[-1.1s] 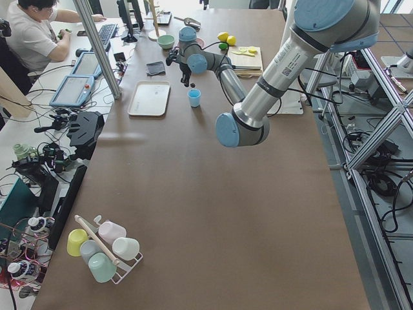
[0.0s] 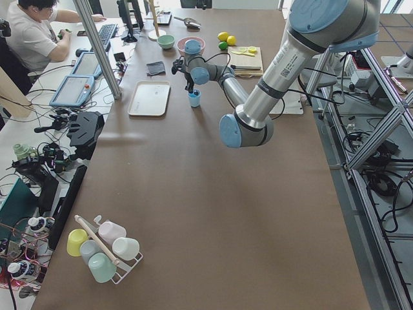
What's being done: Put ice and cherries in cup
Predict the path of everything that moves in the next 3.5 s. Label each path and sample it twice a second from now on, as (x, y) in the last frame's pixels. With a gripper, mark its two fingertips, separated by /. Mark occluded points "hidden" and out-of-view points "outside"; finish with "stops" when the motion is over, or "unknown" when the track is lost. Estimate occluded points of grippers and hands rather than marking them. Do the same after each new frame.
robot's left gripper: (190, 93)/(190, 91) (185, 100)/(189, 91) (165, 128)/(172, 115) (152, 181)/(163, 163) (174, 221)/(182, 198) (172, 223)/(181, 200) (164, 213)/(175, 192) (163, 213)/(174, 193)

